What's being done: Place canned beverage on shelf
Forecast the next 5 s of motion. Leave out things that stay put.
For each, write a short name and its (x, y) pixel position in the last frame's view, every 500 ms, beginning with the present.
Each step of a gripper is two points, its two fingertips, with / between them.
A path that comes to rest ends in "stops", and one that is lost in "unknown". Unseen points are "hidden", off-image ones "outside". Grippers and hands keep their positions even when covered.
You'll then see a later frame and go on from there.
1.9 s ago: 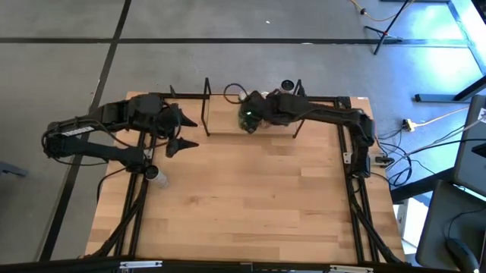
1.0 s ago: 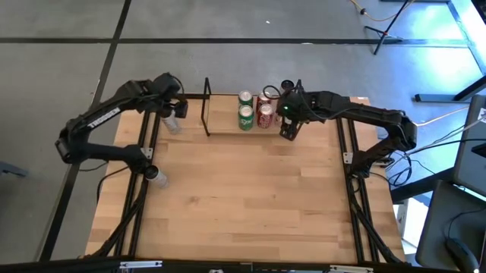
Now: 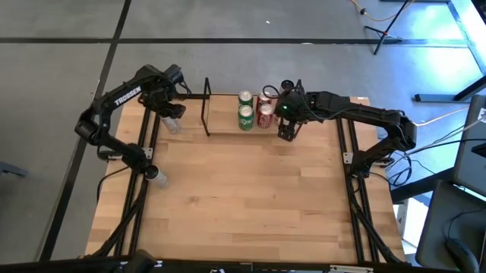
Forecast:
silver can with black lid: (170, 121) (169, 124) (192, 124) (218, 122) (235, 120) (236, 114) (231, 103) (227, 102) stops
robot's left gripper: (158, 112)/(173, 118) (162, 117)/(172, 121) (180, 115)/(189, 118) (203, 116)/(211, 119) (218, 113)/(225, 117) (223, 100)/(231, 104) (217, 91)/(227, 95) (221, 94)/(230, 98) stops
robot's right gripper: (280, 125)/(286, 111) (278, 124)/(283, 110) (276, 124)/(282, 110) (266, 122)/(270, 107) (247, 114)/(252, 99) (244, 120)/(248, 105) (257, 112)/(264, 98) (264, 116)/(270, 102) stops

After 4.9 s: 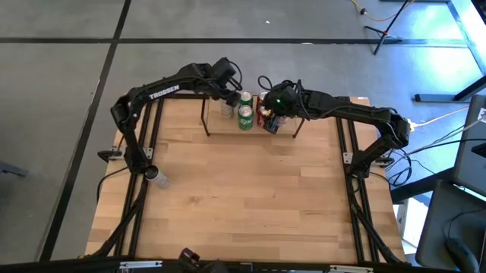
silver can with black lid: (156, 177) (156, 177) (156, 177) (156, 177) (156, 177) (156, 177) (156, 177) (156, 177) (156, 177) (162, 177) (183, 159)
robot's left gripper: (220, 94)/(234, 101) (214, 90)/(227, 97) (194, 115)/(204, 127) (173, 126)/(184, 137) (163, 138)/(174, 149) (159, 154)/(168, 166) (152, 163)/(159, 177) (147, 165)/(154, 180) (148, 169)/(154, 182) (152, 172)/(157, 181) (169, 158)/(174, 167)

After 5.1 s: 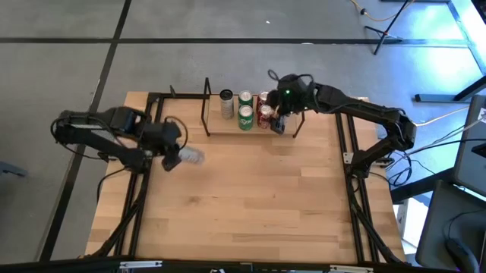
silver can with black lid: (188, 155) (206, 120) (215, 114) (229, 114) (235, 117) (234, 116) (230, 116) stops
robot's left gripper: (174, 152)/(179, 160) (192, 117)/(197, 125) (199, 109)/(203, 116) (215, 108)/(219, 117) (218, 113)/(221, 123) (224, 107)/(227, 116) (220, 110)/(224, 119) (224, 111)/(226, 121) (225, 106)/(227, 115) stops
robot's right gripper: (262, 121)/(265, 106) (261, 93)/(267, 78) (259, 94)/(264, 79) (260, 102)/(261, 95) (252, 112)/(252, 111) (248, 120)/(248, 120) (251, 117)/(251, 117) (259, 115)/(259, 115) stops

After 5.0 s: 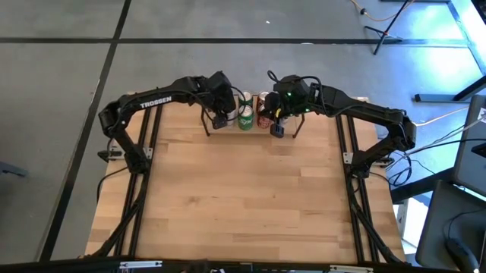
robot's left gripper: (226, 105)/(228, 117) (224, 101)/(227, 114) (224, 96)/(228, 110) (225, 115)/(226, 120) (217, 120)/(217, 121) (215, 135)/(215, 135) (200, 143)/(200, 144) (193, 148)/(193, 149) stops
robot's right gripper: (259, 115)/(259, 115) (258, 114)/(258, 114) (256, 112)/(256, 112) (278, 112)/(278, 112) (297, 123)/(297, 123) (299, 131)/(299, 131) (305, 136)/(305, 136) (309, 141)/(309, 141) (306, 143)/(306, 143) stops

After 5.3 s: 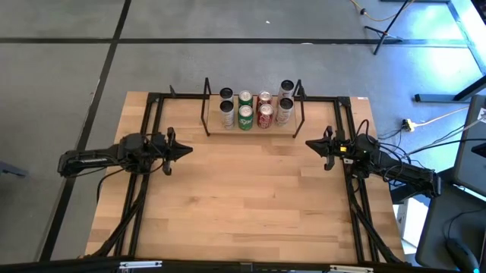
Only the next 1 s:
robot's right gripper: (306, 143)/(306, 143) (305, 146)/(305, 146) (305, 155)/(305, 155)

